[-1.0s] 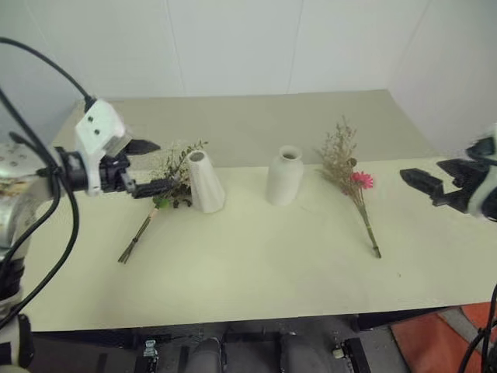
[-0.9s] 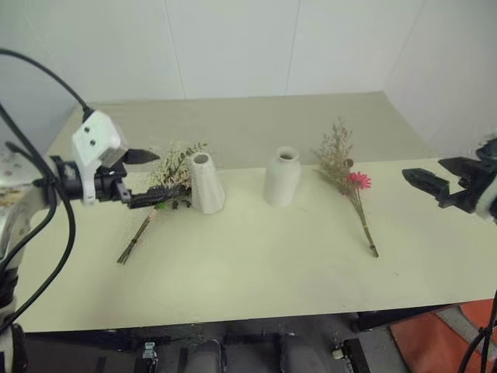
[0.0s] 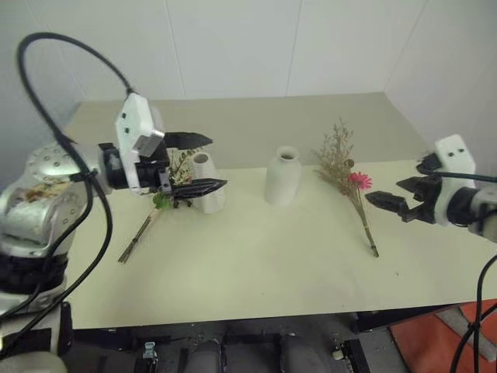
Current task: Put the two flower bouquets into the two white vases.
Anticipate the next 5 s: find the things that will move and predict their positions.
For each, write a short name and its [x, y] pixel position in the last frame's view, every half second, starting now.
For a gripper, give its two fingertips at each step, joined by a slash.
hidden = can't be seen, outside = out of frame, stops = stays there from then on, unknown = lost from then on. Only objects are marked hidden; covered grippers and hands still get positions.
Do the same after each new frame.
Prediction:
dried bouquet with bright pink flower: [348, 175] [348, 175] [349, 174] [398, 66] [342, 16] [326, 34] [310, 53] [309, 72] [318, 75] [332, 76] [335, 76]
bouquet with pale pink roses: [167, 190] [167, 190] [167, 190] [167, 190] [167, 190] [167, 190] [167, 190] [167, 190] [167, 190] [170, 189] [158, 162]
left gripper: [213, 141]/[228, 182] [251, 139]/[256, 182] [258, 139]/[262, 181] [253, 138]/[258, 180] [240, 127]/[250, 165] [240, 120]/[253, 155] [239, 114]/[255, 146] [228, 115]/[245, 148] [197, 133]/[215, 164] [157, 186]/[174, 207] [144, 185]/[158, 199]
right gripper: [395, 183]/[365, 195] [371, 200]/[351, 213] [367, 204]/[357, 212] [386, 124]/[380, 128] [322, 47]/[315, 47] [312, 77]/[304, 77] [301, 108]/[293, 108] [300, 128]/[281, 131] [309, 153]/[286, 171] [306, 156]/[287, 181] [314, 156]/[296, 183]

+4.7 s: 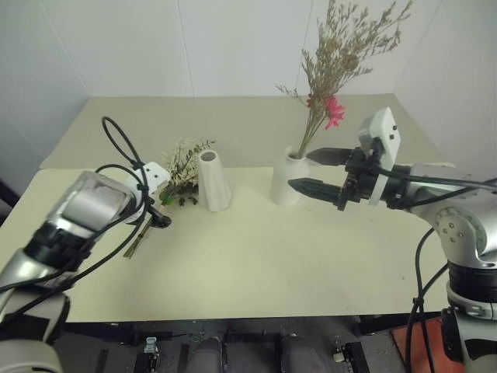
bouquet with pale pink roses: [172, 187] [149, 146] [143, 95] [200, 25] [225, 32] [220, 43] [215, 37] [208, 34] [205, 40] [207, 48] [208, 58]
left gripper: [154, 204]/[170, 222] [137, 173]/[151, 184] [140, 125]/[150, 130] [207, 37]/[213, 40] [231, 56]/[237, 59] [228, 83]/[234, 87] [224, 64]/[230, 68] [219, 58]/[225, 62] [216, 71]/[222, 75] [217, 88]/[223, 92] [217, 105]/[223, 110]
right gripper: [305, 155]/[287, 182] [320, 157]/[302, 184] [337, 161]/[318, 189] [359, 171]/[340, 196] [366, 168]/[344, 195] [368, 166]/[345, 192] [369, 168]/[346, 193] [370, 169]/[347, 194] [369, 171]/[346, 196] stops

